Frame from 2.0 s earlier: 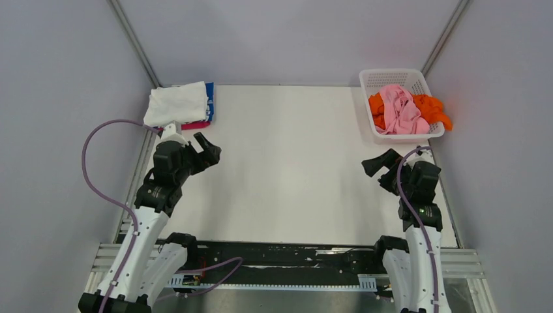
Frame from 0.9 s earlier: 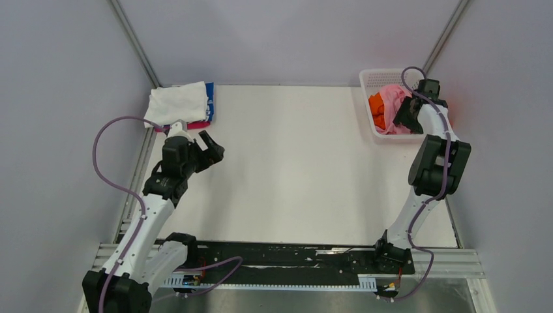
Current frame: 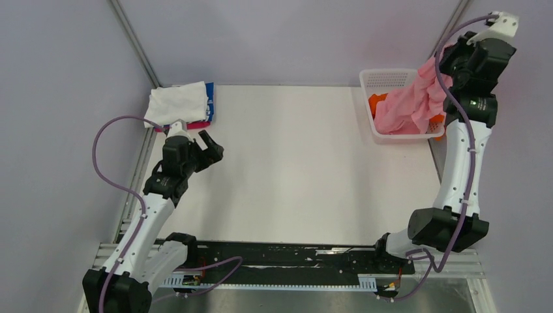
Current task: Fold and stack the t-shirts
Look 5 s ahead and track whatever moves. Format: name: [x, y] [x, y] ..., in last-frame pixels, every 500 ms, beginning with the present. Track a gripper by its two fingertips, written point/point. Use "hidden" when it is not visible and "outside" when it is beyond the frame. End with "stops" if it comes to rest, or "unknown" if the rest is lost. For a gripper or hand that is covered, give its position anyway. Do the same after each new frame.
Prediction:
pink t-shirt: [413, 102] [399, 62] [277, 86] [274, 146] [283, 166] stops
robot's left gripper: [201, 158]/[221, 148] [199, 156]/[220, 146] [193, 158]/[214, 147] [192, 164]/[214, 152] [211, 189]/[231, 178] [222, 198]/[236, 191] [227, 190]/[233, 188] [229, 187]/[229, 187] [228, 187]/[228, 187] [226, 189]/[226, 189] [223, 189]/[223, 189]
robot's right gripper: [448, 50]/[449, 50] outside [303, 19]/[303, 19] [341, 120]/[353, 124] [308, 151]/[331, 147] [281, 159]/[302, 149] [284, 162]/[306, 152] [284, 162]/[305, 152] [269, 158]/[285, 145] [280, 153]/[290, 145] [288, 147]/[289, 146]

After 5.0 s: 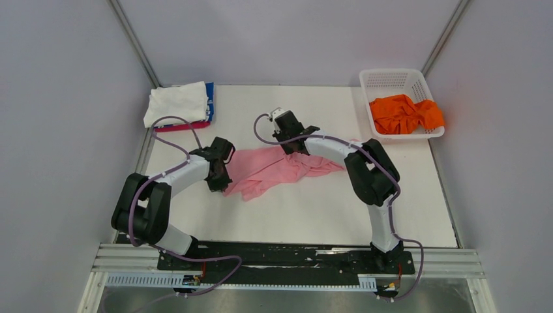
pink t-shirt: [283, 166] [283, 157] [291, 129] [339, 143] [286, 178] [277, 187] [277, 185] [277, 185] [274, 185] [262, 184] [261, 184]
robot's left gripper: [223, 189]/[223, 189] [215, 157]/[215, 157] [181, 93]/[181, 93] [133, 76]/[133, 76] [168, 83]/[168, 83] [201, 132]/[204, 130] [203, 123]/[223, 113] [217, 156]/[236, 147] [204, 165]/[223, 154] [189, 168]/[207, 156] [189, 168]/[208, 156]
robot's right gripper: [288, 147]/[289, 146] [326, 118]/[327, 118] [408, 70]/[409, 70] [502, 78]/[504, 78] [399, 73]/[399, 73] [327, 105]/[338, 105] [319, 113]/[343, 116] [324, 154]/[347, 160] [324, 155]/[346, 162] [313, 157]/[333, 164] [298, 162]/[318, 167]

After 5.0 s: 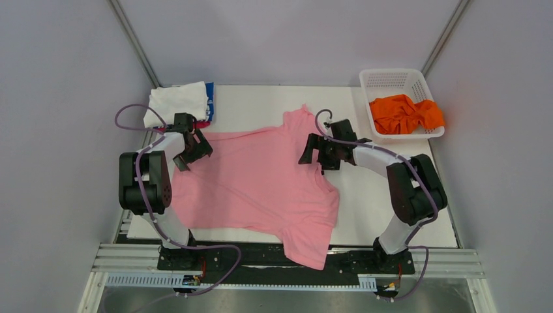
pink t-shirt: [261, 184] [255, 186] [255, 186] [255, 186] [255, 186] [262, 184] [264, 182] [264, 182] [269, 184] [284, 187] [284, 187]
robot's left gripper: [189, 168]/[208, 156] [189, 168]/[208, 156] [189, 168]/[208, 156] [189, 168]/[208, 156] [189, 168]/[208, 156] [189, 168]/[208, 156] [189, 167]/[208, 156] [194, 167]/[212, 155] [195, 162]/[214, 149] [199, 155]/[218, 143] [216, 144]/[234, 134]
robot's right gripper: [299, 162]/[318, 167] [268, 165]/[290, 163] [288, 159]/[311, 158] [313, 154]/[326, 159] [312, 151]/[313, 151] [341, 142]/[341, 142] [337, 137]/[357, 135] [316, 155]/[340, 160] [314, 174]/[334, 184] [346, 175]/[366, 190] [323, 122]/[342, 132]

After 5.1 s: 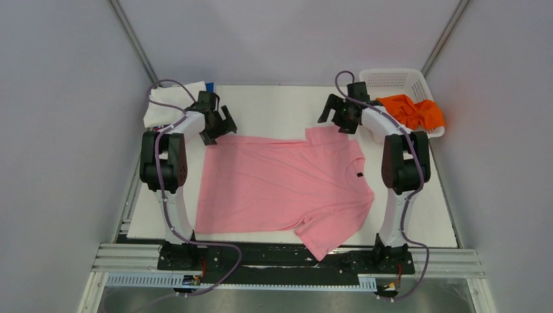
pink t-shirt: [284, 187] [284, 186] [283, 184] [283, 184] [283, 181] [283, 173] [282, 166] stops
robot's left gripper: [216, 142]/[235, 132] [216, 132]/[233, 122] [218, 112]/[235, 101] [216, 134]/[237, 126] [222, 149]/[242, 142] [219, 132]/[237, 124] [221, 127]/[240, 118] [201, 146]/[223, 135] [189, 212]/[205, 196] [196, 203]/[197, 201] [198, 193]/[198, 193]
robot's right gripper: [320, 121]/[340, 130] [320, 124]/[339, 133] [322, 118]/[341, 125] [319, 129]/[341, 133] [318, 128]/[340, 132] [324, 106]/[343, 111] [323, 97]/[342, 101] [322, 99]/[345, 98] [321, 146]/[345, 148] [322, 154]/[346, 155] [311, 181]/[336, 177]

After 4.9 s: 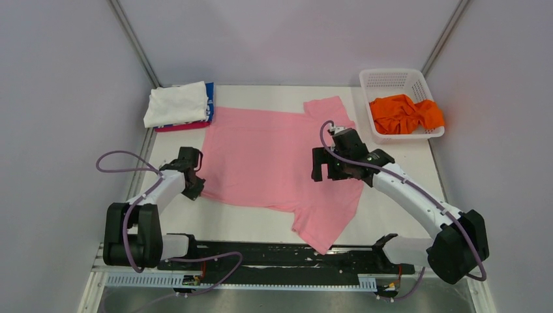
pink t-shirt: [282, 165] [282, 165] [282, 165] [282, 162] [282, 158] [282, 152] [281, 147] [281, 144] [281, 144] [281, 147] [285, 163]
robot's left gripper: [198, 194]/[198, 194] [200, 193]/[200, 193] [204, 193]/[204, 193] [204, 192]/[204, 192] [205, 182]/[205, 182] [204, 170]/[204, 170] [200, 157]/[200, 157] [202, 151]/[205, 147] [196, 139]/[210, 121] [220, 160]/[237, 147] [221, 181]/[238, 168]
robot's right gripper: [313, 176]/[337, 174] [299, 230]/[316, 220] [309, 248]/[323, 240] [320, 235]/[321, 235] [325, 193]/[326, 193] [329, 167]/[330, 167] [335, 147]/[335, 147] [332, 133]/[334, 133] [321, 126]/[346, 127] [320, 161]/[342, 167] [331, 181]/[354, 191]

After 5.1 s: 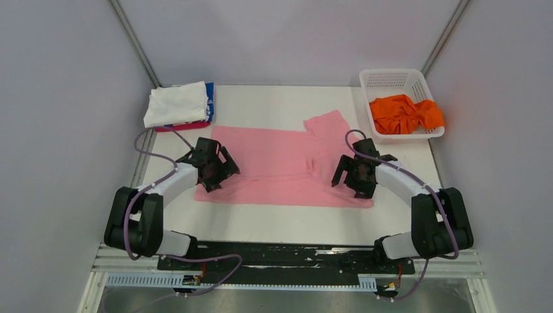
pink t-shirt: [285, 165] [289, 180] stops
robot's left gripper: [221, 186]/[239, 172] [220, 204]/[239, 190] [203, 141]/[224, 132] [206, 138]/[224, 134] [211, 141]/[223, 139] [214, 142]/[222, 141] [215, 143]/[215, 143] [216, 148]/[216, 148] stops
robot's right gripper: [333, 185]/[356, 196] [339, 197]/[362, 209] [335, 159]/[359, 166] [337, 160]/[361, 165] [338, 158]/[363, 164] [339, 158]/[364, 164] [340, 157]/[365, 163] [329, 117]/[351, 122] [326, 120]/[342, 122] [335, 126]/[340, 126] [339, 130]/[340, 130]

